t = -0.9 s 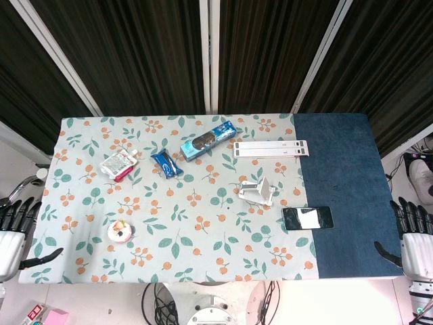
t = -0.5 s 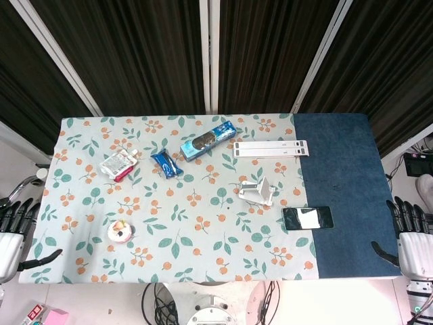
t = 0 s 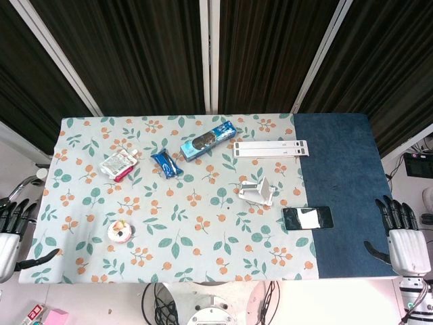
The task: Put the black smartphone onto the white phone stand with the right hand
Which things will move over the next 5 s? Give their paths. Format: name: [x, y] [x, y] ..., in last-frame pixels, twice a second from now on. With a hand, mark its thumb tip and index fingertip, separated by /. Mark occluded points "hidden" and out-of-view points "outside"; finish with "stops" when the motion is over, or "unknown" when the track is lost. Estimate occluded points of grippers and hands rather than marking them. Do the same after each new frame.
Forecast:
black smartphone: [308, 218] [308, 218] [308, 218] [308, 218] [308, 218] [308, 218] [307, 218] [306, 217] [305, 215] [303, 210] [290, 200]
right robot hand: [365, 242]/[376, 200] [339, 244]/[336, 201] [316, 236]/[311, 196] [302, 234]/[294, 194] [297, 233]/[288, 201] [296, 231]/[288, 202] [296, 230]/[288, 203] [295, 229]/[288, 203] [292, 227]/[287, 201] [290, 222]/[287, 196] [281, 212]/[282, 183]

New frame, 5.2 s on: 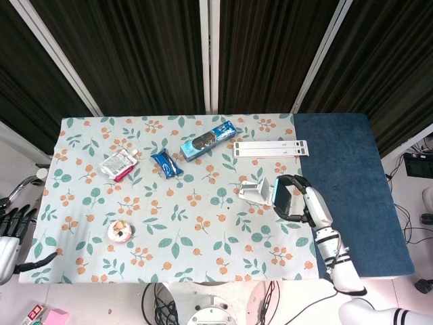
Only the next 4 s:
black smartphone: [282, 196] [269, 184] [269, 182] [270, 182] [269, 183] [267, 184] stops
right robot hand: [275, 208]/[278, 177] [262, 193]/[269, 166] [263, 190]/[271, 164] [264, 190]/[271, 164] [264, 191]/[271, 166] [263, 193]/[271, 164] [265, 196]/[279, 157] [294, 204]/[311, 161] [356, 221]/[368, 182]

